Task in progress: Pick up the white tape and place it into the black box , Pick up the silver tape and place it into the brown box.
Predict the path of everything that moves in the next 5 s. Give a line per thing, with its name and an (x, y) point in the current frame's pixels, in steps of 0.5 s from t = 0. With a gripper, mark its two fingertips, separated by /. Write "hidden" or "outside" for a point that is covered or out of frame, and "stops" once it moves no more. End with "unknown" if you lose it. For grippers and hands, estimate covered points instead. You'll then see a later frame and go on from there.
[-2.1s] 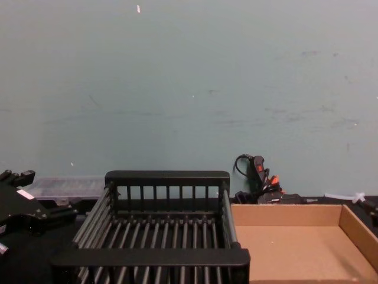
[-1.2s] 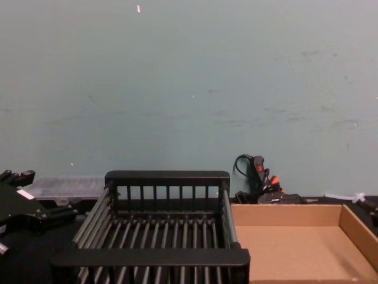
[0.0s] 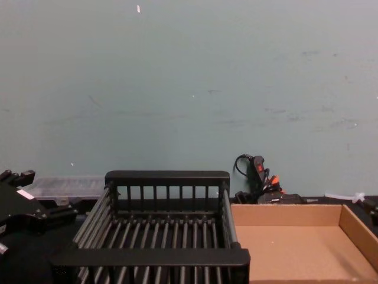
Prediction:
right gripper: (358, 204)/(377, 183) (360, 205)/(377, 184) (369, 232)/(377, 210) outside outside outside outside outside outside outside outside

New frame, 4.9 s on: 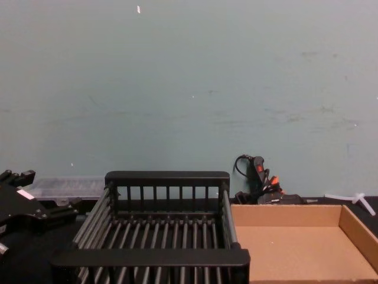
silver tape roll: hidden hidden (347, 275) (335, 262) (315, 241) (295, 220) (289, 220) (293, 234) (296, 244) stops
right gripper: outside outside (358, 258)/(367, 252) (345, 246)/(354, 241) (323, 226)/(332, 221) (301, 206)/(310, 202) (290, 202)/(303, 197) (286, 208)/(307, 200) (283, 214)/(310, 203) (280, 214)/(312, 203) (278, 214)/(313, 204)

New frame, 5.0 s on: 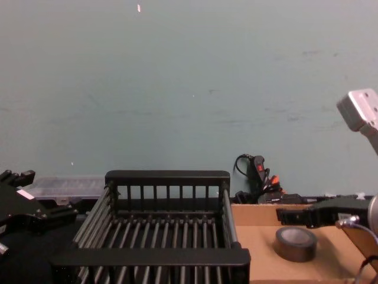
right gripper: (278, 214)/(313, 204) (288, 216)/(329, 202) (305, 238)/(346, 218) (335, 267)/(373, 248) outside outside outside outside outside outside outside

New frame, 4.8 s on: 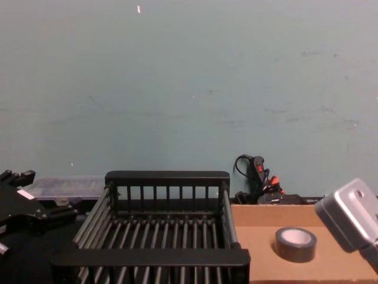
white tape roll: hidden hidden hidden hidden hidden (225, 270) (214, 214) (202, 195) (191, 201) (179, 208) (176, 217)
right gripper: outside outside outside outside outside (245, 248)/(255, 239) (232, 194)/(241, 188) (218, 175)/(227, 169) (205, 178)/(215, 171) (192, 181)/(202, 173) (186, 179)/(206, 169)

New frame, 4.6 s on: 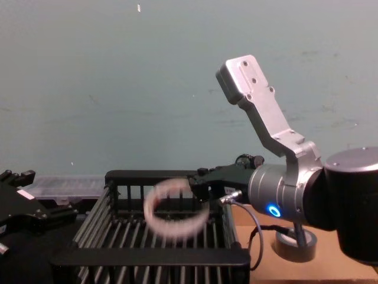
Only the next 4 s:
white tape roll: (177, 209) (176, 220) (176, 230) (175, 241) stops
right gripper: (189, 182)/(200, 174) (186, 179)/(207, 167) (182, 176)/(215, 161) (179, 173)/(222, 154) (244, 169)/(289, 153) (309, 165)/(357, 152) (316, 185)/(364, 172) (320, 196)/(368, 183) (320, 196)/(368, 183)

